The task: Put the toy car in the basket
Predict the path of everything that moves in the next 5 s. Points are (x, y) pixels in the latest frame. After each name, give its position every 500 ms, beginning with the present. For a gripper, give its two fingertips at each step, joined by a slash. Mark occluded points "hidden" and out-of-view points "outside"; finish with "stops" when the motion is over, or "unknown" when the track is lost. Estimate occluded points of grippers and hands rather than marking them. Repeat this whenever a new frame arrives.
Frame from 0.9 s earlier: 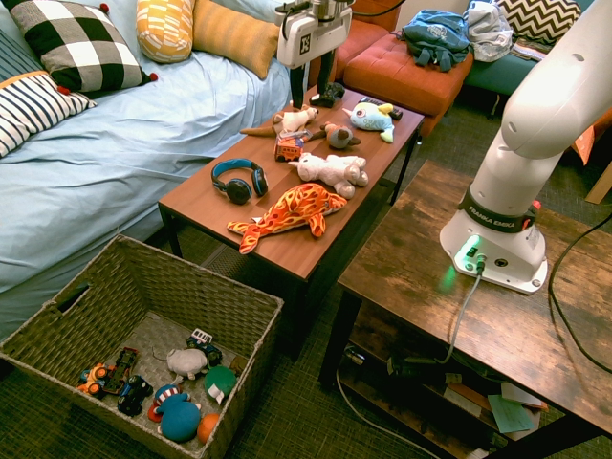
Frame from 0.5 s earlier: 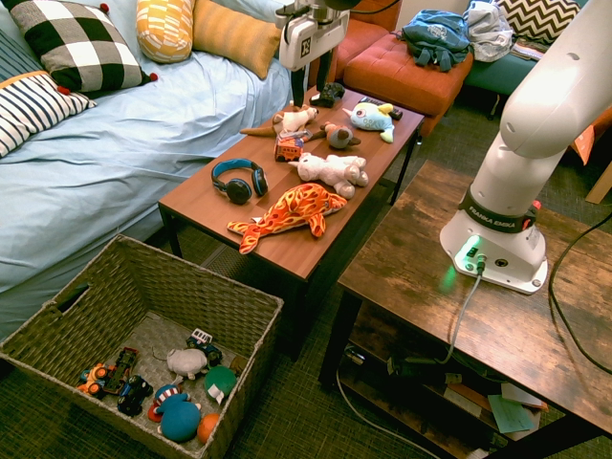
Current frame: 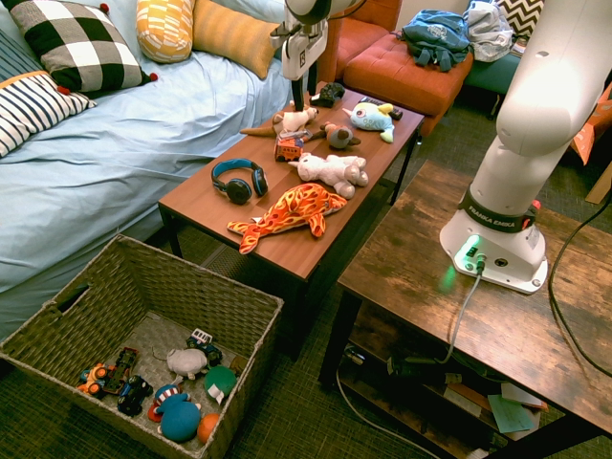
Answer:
toy fire truck: (291, 146) (291, 146) (291, 146) (291, 146) (291, 146) (291, 146) (291, 145) (270, 141) (232, 161) (197, 211) (197, 297)
robot gripper: (299, 111)/(312, 96) (290, 122)/(300, 108) (284, 135)/(293, 122) (281, 142)/(290, 129) (282, 143)/(289, 132) (282, 145)/(289, 135) (281, 142)/(288, 133) (264, 136)/(270, 126) (227, 157)/(234, 144) (187, 211)/(195, 194) (168, 231)/(175, 210)

